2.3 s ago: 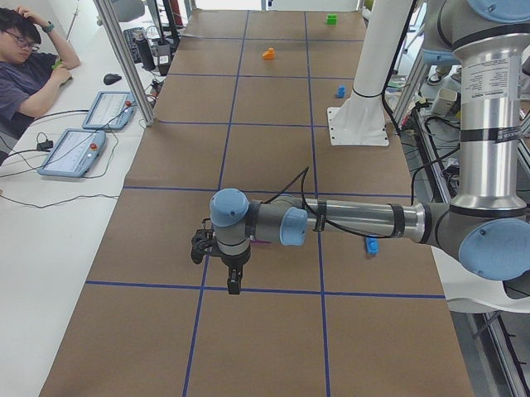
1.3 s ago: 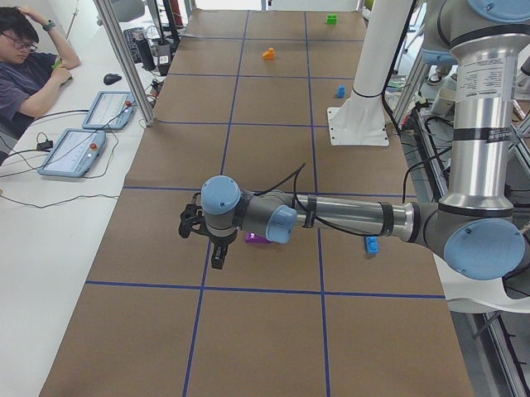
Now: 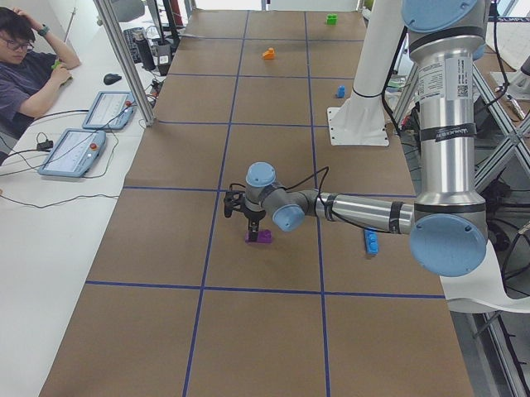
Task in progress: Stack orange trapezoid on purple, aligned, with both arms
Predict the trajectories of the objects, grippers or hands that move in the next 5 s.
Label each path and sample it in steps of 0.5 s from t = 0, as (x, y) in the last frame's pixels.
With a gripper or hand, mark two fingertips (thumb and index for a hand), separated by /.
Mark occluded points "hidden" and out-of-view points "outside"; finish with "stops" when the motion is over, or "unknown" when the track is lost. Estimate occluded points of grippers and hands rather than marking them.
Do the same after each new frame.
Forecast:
purple trapezoid block: (258, 237) (258, 234) (258, 231) (254, 214) (243, 177) (232, 141) (227, 117) (233, 119) (239, 120) stops
hand on the left: (22, 17)/(13, 11) (21, 19)/(13, 12) (20, 20)/(12, 14) (20, 21)/(12, 15) (21, 21)/(13, 15) (22, 21)/(14, 16) (23, 22)/(15, 16) (24, 22)/(17, 18) (26, 23)/(19, 20) stops
robot's left gripper: (250, 238)/(251, 217) (264, 245)/(265, 226) (269, 242)/(269, 230) (265, 227)/(266, 219) (237, 178)/(239, 171) (228, 132)/(231, 127) (237, 121)/(240, 117) (244, 125)/(248, 121) (247, 125)/(251, 120) (241, 123)/(249, 113) (221, 110)/(230, 98)
robot's right gripper: (269, 5)/(270, 0) (269, 4)/outside (267, 4)/outside (264, 3)/outside (263, 3)/outside (263, 5)/outside (263, 8)/(264, 3) (263, 9)/(264, 5) (263, 10)/(264, 5) (260, 11)/(262, 6) (260, 30)/(261, 24)

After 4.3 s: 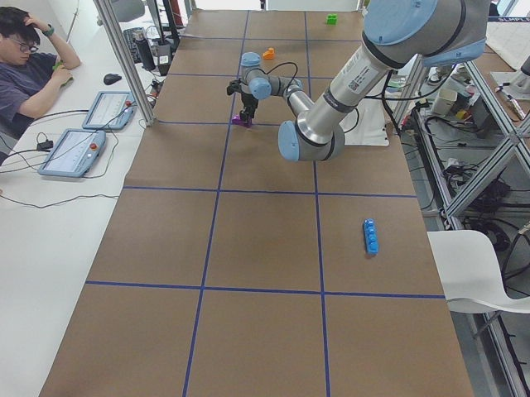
orange trapezoid block: (268, 54) hidden hidden hidden hidden hidden hidden (267, 51) (260, 68) (253, 86) (247, 100)
robot's left gripper: (246, 125)/(251, 119) (230, 116)/(239, 105) (216, 103)/(226, 92) (211, 107)/(223, 96) (209, 116)/(222, 105) (211, 118)/(224, 107) (210, 118)/(223, 107) (206, 125)/(220, 114) (193, 156)/(210, 144) (187, 196)/(207, 180) (189, 207)/(209, 191)
robot's right gripper: (263, 10)/(264, 5) (258, 20)/(259, 14) (265, 38)/(266, 31) (269, 49)/(270, 41) (269, 56)/(269, 48) (269, 59)/(269, 52) (272, 58)/(272, 54) (271, 54)/(272, 51) (256, 60)/(258, 58) (250, 93)/(253, 90) (248, 108)/(252, 104)

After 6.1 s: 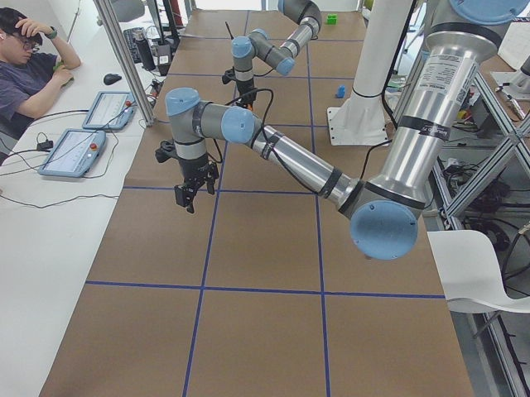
hand on the left: (25, 31)/(17, 26) (26, 28)/(18, 22) (27, 22)/(19, 17) (26, 19)/(18, 14) (20, 22)/(12, 17) (24, 22)/(15, 17) (30, 22)/(22, 17) (24, 23)/(14, 17) (19, 21)/(9, 14) (19, 15)/(8, 9) (21, 17)/(11, 11)
robot's left gripper: (192, 212)/(211, 194) (192, 212)/(211, 195) (192, 212)/(211, 195) (192, 212)/(211, 195) (192, 212)/(211, 195) (192, 211)/(211, 194) (192, 211)/(211, 194) (199, 227)/(217, 207) (206, 239)/(222, 218) (213, 260)/(228, 236) (230, 294)/(246, 267)
robot's right gripper: (246, 114)/(250, 111) (245, 115)/(249, 111) (246, 117)/(249, 113) (246, 118)/(250, 114) (246, 120)/(249, 116) (245, 120)/(249, 116) (238, 110)/(248, 102) (241, 65)/(248, 58) (242, 25)/(243, 18) (254, 12)/(253, 5) (264, 9)/(264, 2)

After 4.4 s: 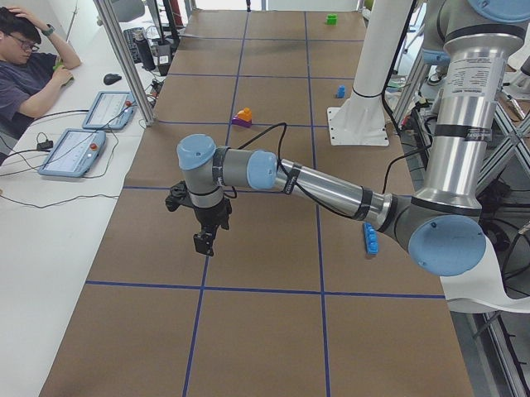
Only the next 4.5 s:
hand on the left: (18, 15)/(7, 9) (21, 17)/(10, 10) (24, 19)/(13, 12) (26, 20)/(16, 13) (36, 17)/(27, 7) (34, 17)/(25, 8) (27, 18)/(18, 12) (24, 22)/(16, 16) (27, 29)/(21, 23) (27, 26)/(19, 20)
robot's left gripper: (211, 254)/(225, 230) (225, 288)/(242, 261) (242, 309)/(255, 280) (239, 298)/(248, 269) (236, 289)/(244, 260) (230, 284)/(238, 255) (229, 283)/(237, 255) (231, 286)/(239, 258) stops
robot's right gripper: (250, 13)/(249, 6) (262, 9)/(262, 3) (266, 9)/(266, 3) (267, 8)/(268, 3) (267, 8)/(268, 2) stops

